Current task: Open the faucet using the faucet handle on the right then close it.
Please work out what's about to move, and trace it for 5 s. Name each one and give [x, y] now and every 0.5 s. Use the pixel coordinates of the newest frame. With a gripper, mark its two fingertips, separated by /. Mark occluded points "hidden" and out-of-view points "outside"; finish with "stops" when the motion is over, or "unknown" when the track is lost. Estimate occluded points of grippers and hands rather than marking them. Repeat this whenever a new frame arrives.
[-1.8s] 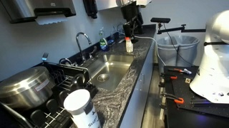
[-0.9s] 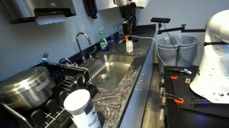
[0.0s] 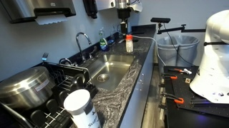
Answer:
gripper: [126, 33]/[125, 38] [125, 32]/[124, 38] [122, 30]/[122, 35] [116, 32]/[118, 36] [116, 32]/[118, 36] [113, 32]/[115, 36] [107, 34]/[111, 38] [104, 35]/[108, 39] [104, 36]/[109, 40] [102, 39]/[107, 43] [98, 40]/[102, 45]

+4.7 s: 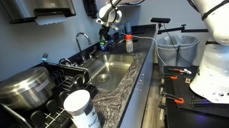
gripper: [101, 39]/[105, 43] [97, 42]/[101, 46] [95, 44]/[100, 48] [95, 46]/[100, 49] [95, 47]/[98, 49] [96, 47]/[96, 48] stops

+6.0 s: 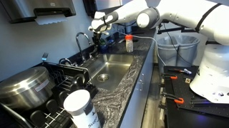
gripper: [95, 47]/[96, 47] [94, 42]/[95, 43] [92, 37]/[95, 40] [93, 34]/[98, 38] [94, 34]/[100, 38] [97, 35]/[103, 38] [101, 36]/[108, 38] [104, 38]/[113, 39] [105, 40]/[115, 40] [105, 38]/[116, 38] [96, 40]/[108, 39]

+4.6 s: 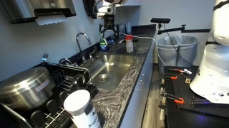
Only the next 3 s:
gripper: [104, 38]/[114, 38] [96, 40]/[107, 39] [99, 39]/[110, 39] [97, 42]/[108, 41] [98, 46]/[107, 43] [107, 43]/[115, 39] [113, 43]/[120, 39]

